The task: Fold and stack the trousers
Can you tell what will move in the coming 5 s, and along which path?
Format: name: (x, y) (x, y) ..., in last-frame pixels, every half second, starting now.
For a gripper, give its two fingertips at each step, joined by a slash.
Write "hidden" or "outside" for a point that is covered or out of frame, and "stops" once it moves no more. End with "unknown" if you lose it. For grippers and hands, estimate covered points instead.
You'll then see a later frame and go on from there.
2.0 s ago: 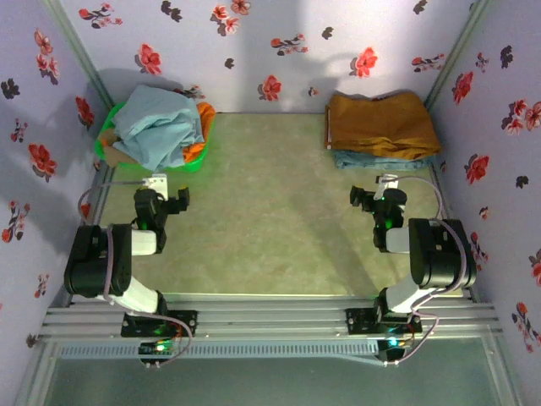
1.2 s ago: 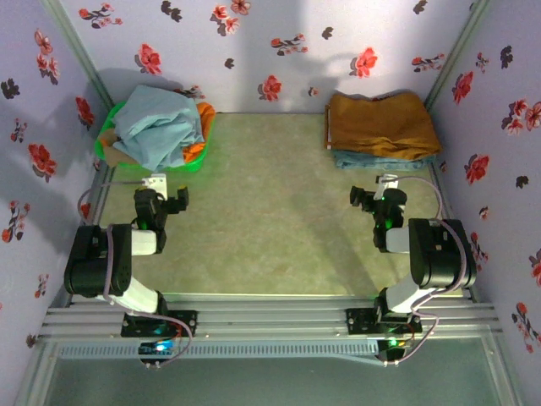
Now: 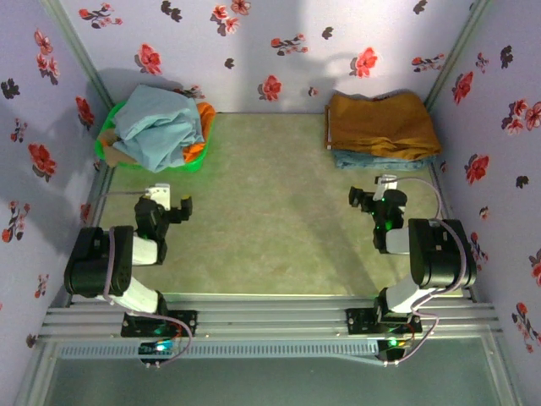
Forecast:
light blue trousers: (158, 126) (158, 126) (158, 126) (158, 126) (158, 126) (158, 126) (157, 126) (157, 121) (171, 110) (280, 158) (287, 188)
robot's left gripper: (156, 194)/(184, 195) (149, 186)/(179, 184) (141, 180)/(172, 178) (96, 162)/(129, 146) (115, 160)/(146, 141) (132, 138)/(164, 128) (164, 140)/(175, 140) (157, 115)/(158, 115) (209, 90)/(211, 90) (309, 104)/(311, 106) (263, 143)/(264, 143)
robot's right gripper: (357, 187)/(385, 189) (361, 186)/(389, 189) (360, 173)/(390, 176) (374, 140)/(404, 154) (347, 165)/(371, 178) (332, 168)/(354, 180) (325, 171)/(344, 182) (324, 169)/(342, 180) (327, 163)/(344, 177) (370, 154)/(384, 172) (372, 167)/(386, 187)

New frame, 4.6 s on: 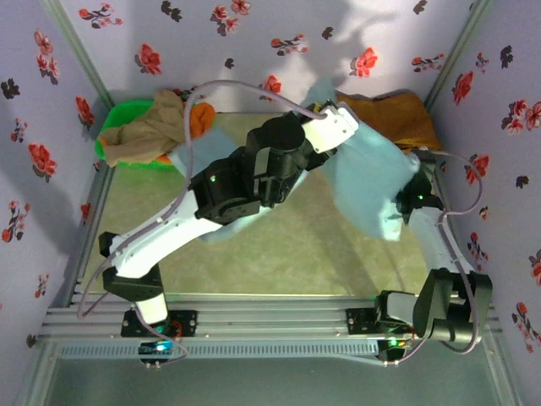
light blue trousers: (304, 169) (282, 193) (260, 217) (256, 222) (256, 222) (256, 222) (254, 222) (252, 222) (239, 225) stops
robot's left gripper: (320, 107)/(321, 108) (234, 158)/(236, 159) (173, 208)/(204, 198) (227, 208)/(250, 210) (224, 199)/(233, 199) (237, 198)/(253, 200) (237, 194)/(238, 194) (182, 186)/(183, 186) (108, 247)/(128, 221) (171, 256)/(194, 239) (236, 246)/(263, 239)
robot's right gripper: (373, 155)/(387, 174) (371, 168)/(385, 187) (347, 181)/(365, 196) (332, 202)/(351, 215) (321, 211)/(337, 222) (316, 208)/(333, 218) (324, 209)/(327, 211) (320, 205)/(333, 213) (317, 203)/(332, 212) (310, 208)/(327, 218) (308, 209)/(321, 216)

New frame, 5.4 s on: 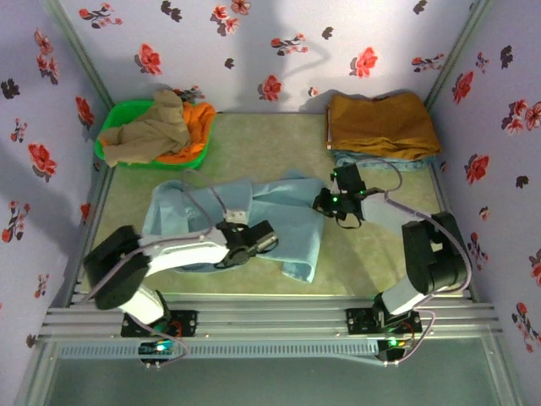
light blue trousers: (237, 224) (274, 196) (278, 200) (263, 221) (263, 222) (263, 222) (263, 220) (261, 223) (257, 229) stops
robot's left gripper: (235, 240)/(235, 240) (174, 189)/(175, 189) (150, 195)/(150, 194) (111, 240)/(140, 220) (192, 233)/(224, 227) (259, 241)/(266, 243) (247, 227)/(247, 227) (213, 186)/(214, 186) (240, 250)/(240, 251) (246, 264)/(247, 265) (241, 269)/(242, 269)
robot's right gripper: (316, 206)/(317, 207) (357, 147)/(358, 147) (380, 194)/(394, 204) (373, 202)/(390, 219) (350, 205)/(360, 214) (353, 204)/(353, 204) (357, 177)/(357, 178) (353, 127)/(353, 128) (382, 214)/(403, 238) (369, 198)/(381, 210) (352, 193)/(360, 198)

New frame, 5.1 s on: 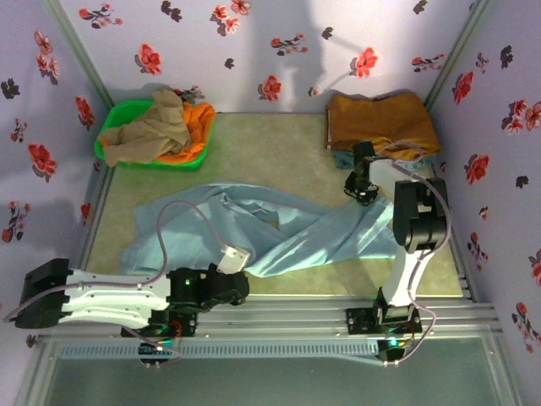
light blue trousers: (254, 232) (256, 229) (265, 215) (274, 243) (286, 251) (286, 251) (286, 250) (285, 248) (284, 245) (279, 236) (280, 233)
robot's left gripper: (241, 269)/(241, 270) (236, 267)/(237, 267) (237, 230)/(238, 230) (269, 280)/(271, 282) (221, 232)/(253, 243) (186, 200)/(217, 195) (190, 199)/(217, 192) (199, 194)/(200, 194) (198, 191)/(199, 191) (185, 177)/(186, 177) (176, 176)/(176, 175)
robot's right gripper: (353, 196)/(358, 199) (360, 190)/(361, 190) (382, 117)/(382, 118) (420, 207)/(434, 226) (385, 199)/(398, 214) (366, 212)/(379, 225) (365, 203)/(375, 213) (370, 205)/(370, 206) (373, 198)/(373, 198) (396, 147)/(396, 147) (424, 198)/(424, 198)

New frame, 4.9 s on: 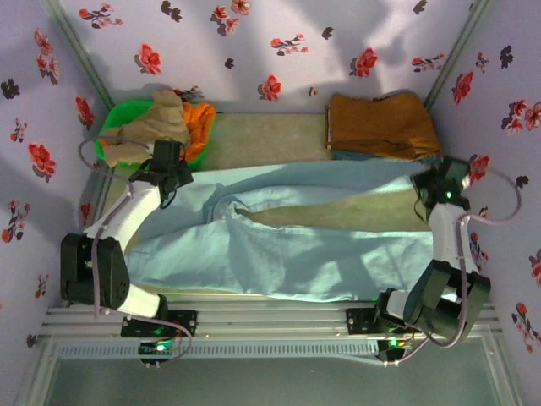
robot's left gripper: (176, 174)/(177, 174) (174, 178)/(182, 175) (156, 224)/(174, 210) (124, 219)/(141, 195) (136, 221)/(142, 213) (130, 178)/(130, 178) (115, 175)/(138, 159) (165, 235)/(188, 216) (171, 245)/(191, 224) (169, 255)/(186, 235) (176, 241)/(192, 221)
robot's right gripper: (422, 181)/(422, 182) (419, 200)/(424, 220) (354, 198)/(354, 198) (347, 204)/(348, 204) (344, 197)/(344, 198) (348, 198)/(348, 198) (347, 197)/(348, 199) (353, 198)/(353, 198) (366, 189)/(366, 189) (369, 188)/(370, 188) (361, 235)/(361, 236)

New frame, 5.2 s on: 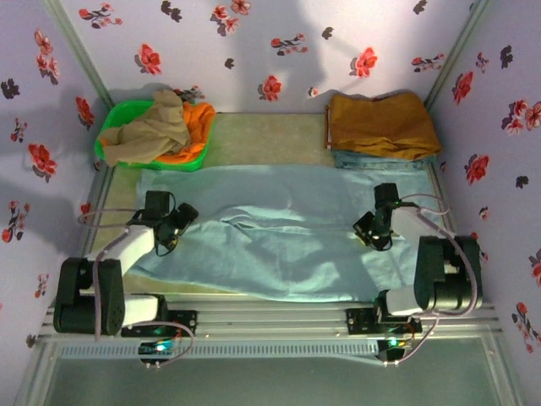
light blue trousers: (287, 230) (285, 226) (283, 223) (283, 223) (283, 223) (283, 223) (283, 223) (283, 223) (283, 223) (282, 228) (282, 217)
robot's left gripper: (176, 235)/(192, 215) (163, 231)/(175, 208) (120, 248)/(132, 218) (120, 278)/(126, 252) (123, 262)/(123, 261) (126, 258)/(126, 256) (131, 273)/(135, 246) (131, 274)/(135, 246) (133, 274)/(136, 250) (133, 265)/(133, 265) (131, 238)/(131, 238)
robot's right gripper: (361, 238)/(361, 238) (358, 217)/(359, 218) (352, 207)/(353, 207) (342, 209)/(346, 212) (354, 216)/(359, 221) (378, 216)/(387, 228) (399, 257)/(405, 275) (403, 258)/(409, 277) (399, 270)/(403, 289) (396, 285)/(396, 286) (404, 253)/(404, 253)

